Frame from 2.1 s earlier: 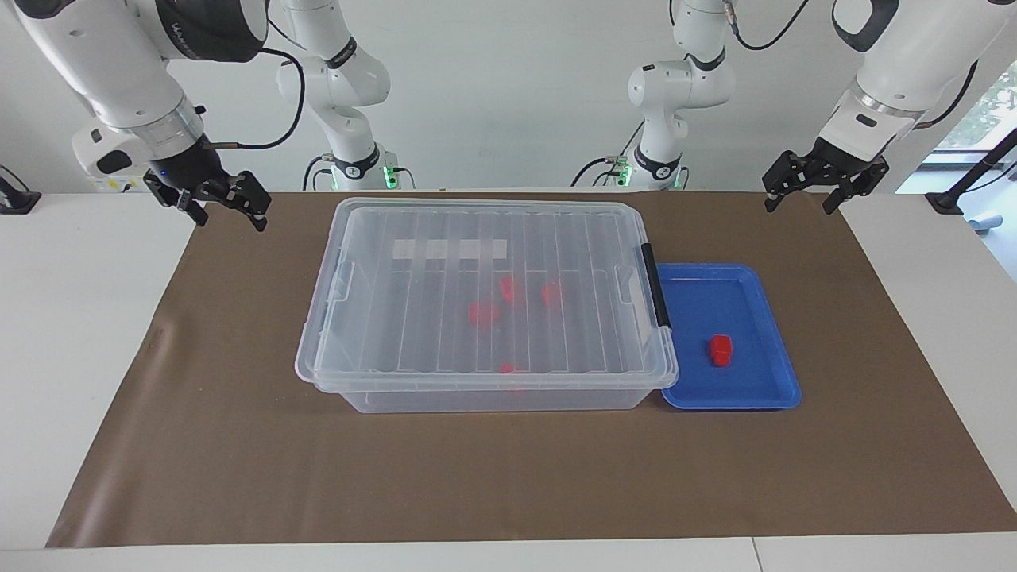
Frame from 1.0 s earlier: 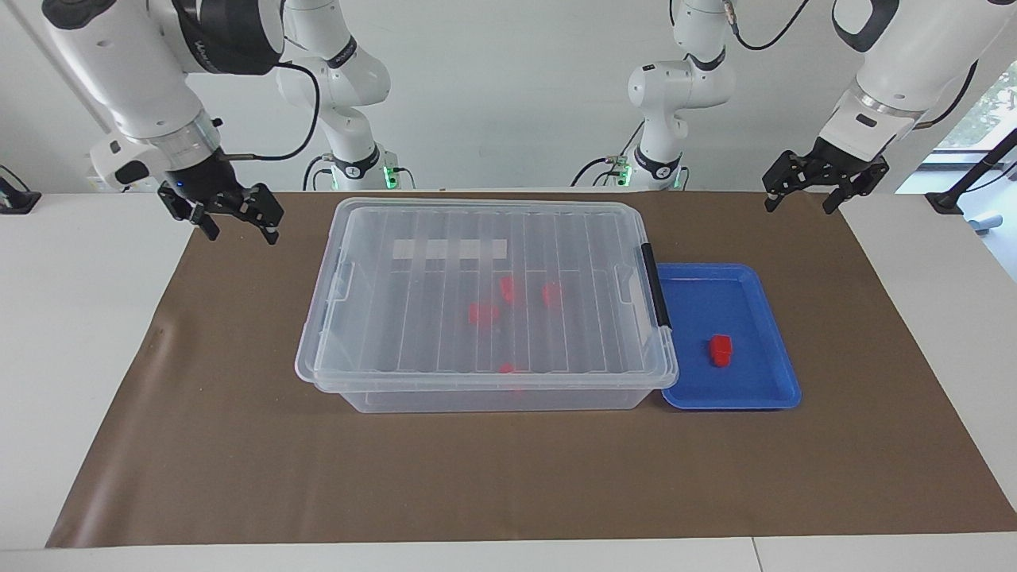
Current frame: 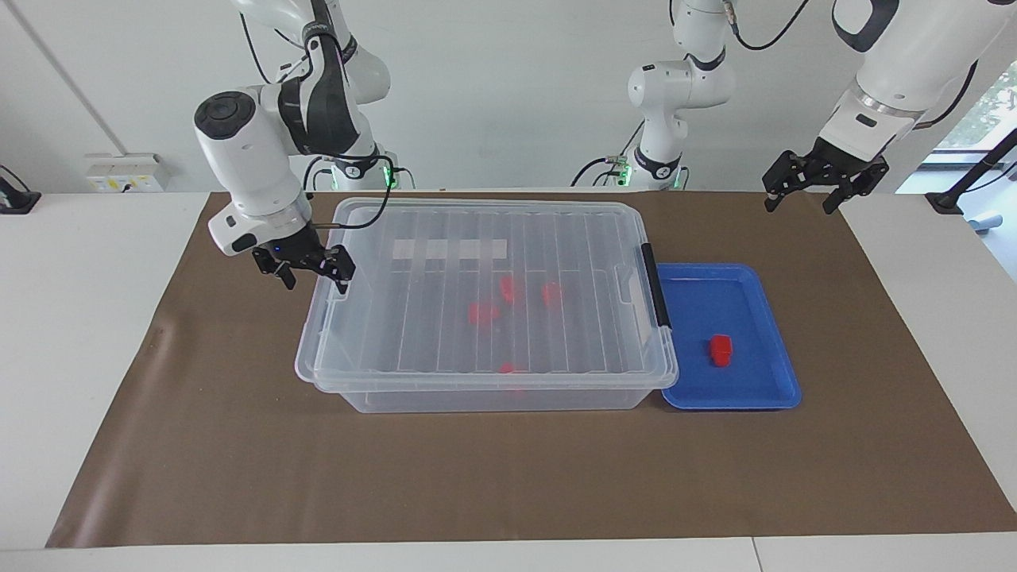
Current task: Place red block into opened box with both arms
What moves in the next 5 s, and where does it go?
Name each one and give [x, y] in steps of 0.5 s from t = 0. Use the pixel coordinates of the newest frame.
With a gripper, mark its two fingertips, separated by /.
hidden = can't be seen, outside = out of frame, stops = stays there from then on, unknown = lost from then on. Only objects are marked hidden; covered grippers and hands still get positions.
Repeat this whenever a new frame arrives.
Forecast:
clear plastic lid: [488, 291] [488, 291] [464, 290] [429, 288] [407, 288] [390, 288] [365, 288] stops
red block: [720, 350] [720, 350] [720, 350] [720, 350] [720, 350] [720, 350] [720, 350] [721, 347] [737, 319] [713, 283] [602, 293]
robot's left gripper: [775, 206]/[830, 206] [774, 205]/[829, 206] [756, 234]/[810, 235] [723, 280]/[772, 282] [707, 326]/[753, 329] [701, 341]/[746, 345] [702, 342]/[743, 346] [715, 345]/[731, 347] [732, 300]/[750, 302] [664, 271]/[683, 272] [593, 292]/[610, 292]
robot's right gripper: [293, 285]/[342, 290] [284, 287]/[332, 291] [262, 287]/[310, 289] [228, 288]/[277, 287] [203, 286]/[252, 283] [184, 283]/[234, 279] [166, 280]/[218, 275] [166, 280]/[218, 275] [203, 246]/[259, 243] [208, 204]/[264, 202] [209, 208]/[264, 205]

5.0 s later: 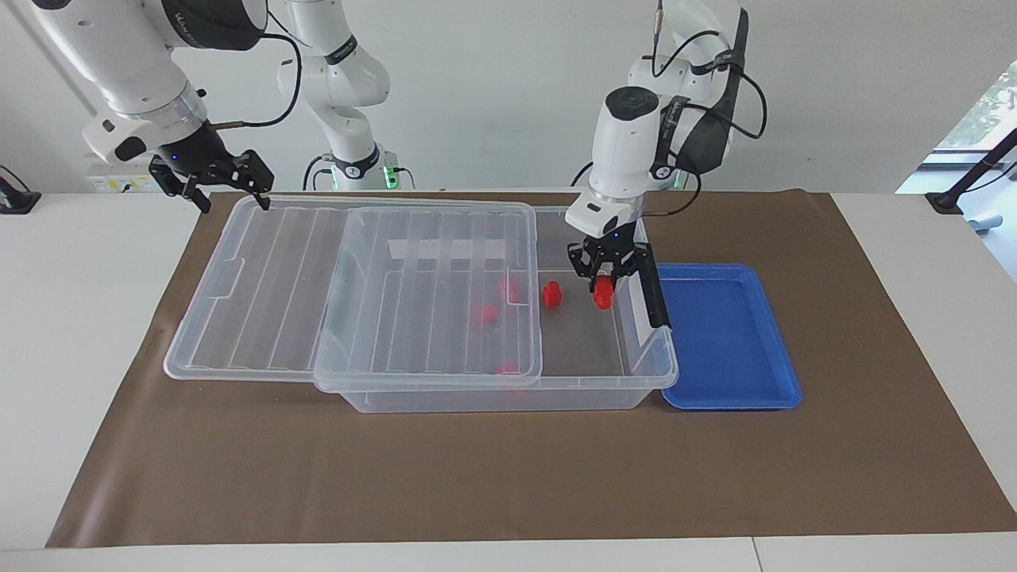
clear plastic lid: [364, 288] [364, 288] [364, 288] [364, 288] [364, 288] [364, 288] [364, 288] [364, 288] [371, 288] [390, 289] [426, 291]
red block: [602, 292] [594, 323] [591, 348] [594, 357] stops
robot's left gripper: [595, 289]/[612, 288] [583, 329]/[599, 329] [585, 352]/[600, 351] [582, 353]/[606, 352] [573, 347]/[617, 345] [590, 305]/[638, 301] [651, 268]/[702, 267] [713, 254]/[769, 255] [761, 222]/[816, 224] [762, 205]/[818, 209] [757, 203]/[812, 207]
robot's right gripper: [209, 208]/[264, 205] [208, 208]/[264, 206] [208, 208]/[264, 206] [210, 209]/[264, 206] [218, 220]/[238, 219] [190, 235]/[191, 235] [183, 256]/[184, 256] [193, 275]/[193, 275] [206, 278]/[207, 278] [229, 282]/[230, 282] [274, 286]/[274, 286]

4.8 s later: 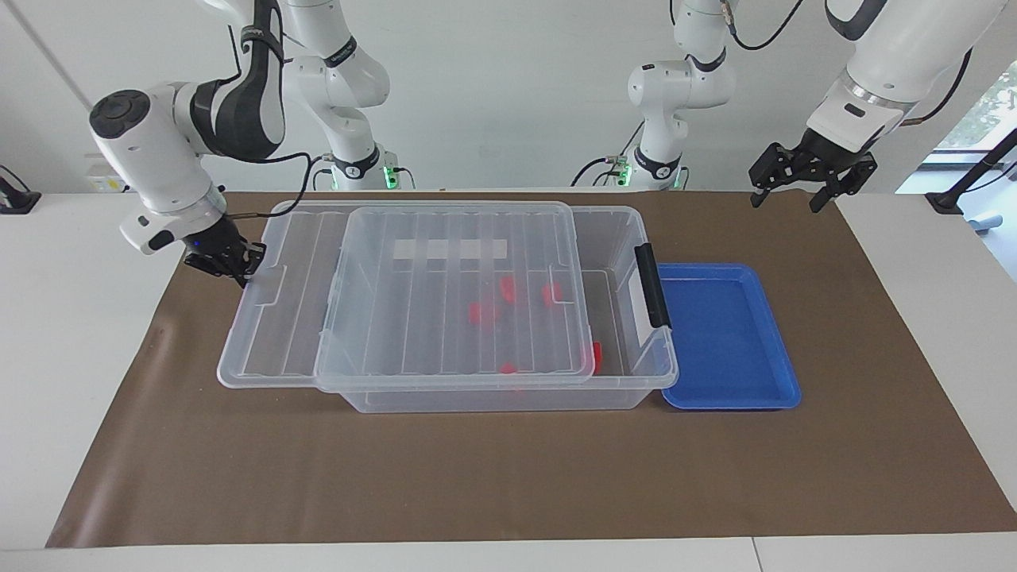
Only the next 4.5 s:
clear plastic lid: [412, 291] [454, 291] [479, 291] [489, 291] stops
robot's right gripper: [260, 285]/[260, 285] [291, 286]/[291, 286] [309, 284]/[309, 284] [319, 283]/[319, 283] [287, 266]/[303, 267] [224, 211]/[280, 213] [221, 210]/[276, 213] [213, 207]/[267, 212] stops

